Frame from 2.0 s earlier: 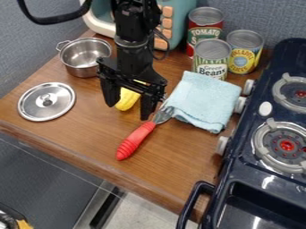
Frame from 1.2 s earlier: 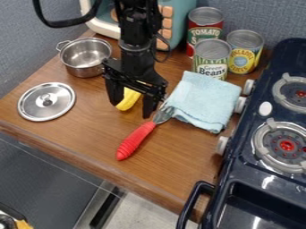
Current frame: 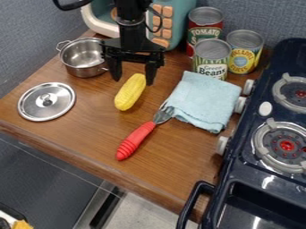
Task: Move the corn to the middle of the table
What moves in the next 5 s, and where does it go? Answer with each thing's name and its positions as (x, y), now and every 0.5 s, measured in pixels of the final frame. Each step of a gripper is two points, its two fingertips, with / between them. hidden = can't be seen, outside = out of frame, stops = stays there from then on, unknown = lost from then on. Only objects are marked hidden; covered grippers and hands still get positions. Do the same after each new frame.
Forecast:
yellow corn cob: (130, 92) (132, 92) (129, 92) (120, 89) (120, 85) (126, 89) (132, 93) (126, 97) (122, 96) (114, 104) (114, 110)
black robot gripper: (117, 81)/(150, 85) (119, 90)/(151, 96) (117, 94)/(145, 101) (109, 92)/(133, 99) (108, 90)/(134, 94) (113, 97)/(140, 95) (119, 103)/(145, 96) (118, 111)/(134, 94) (118, 111)/(128, 93) (109, 118)/(122, 100) (108, 123)/(123, 106)

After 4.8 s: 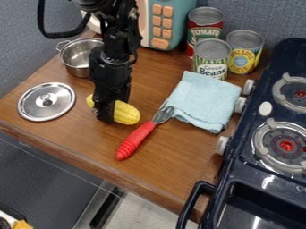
black robot gripper: (107, 123)/(122, 105) (108, 124)/(124, 106) (106, 126)/(123, 105) (103, 123)/(122, 100) (104, 103)/(122, 80) (102, 98)/(127, 79) (97, 90)/(129, 84) (103, 83)/(135, 88) stops

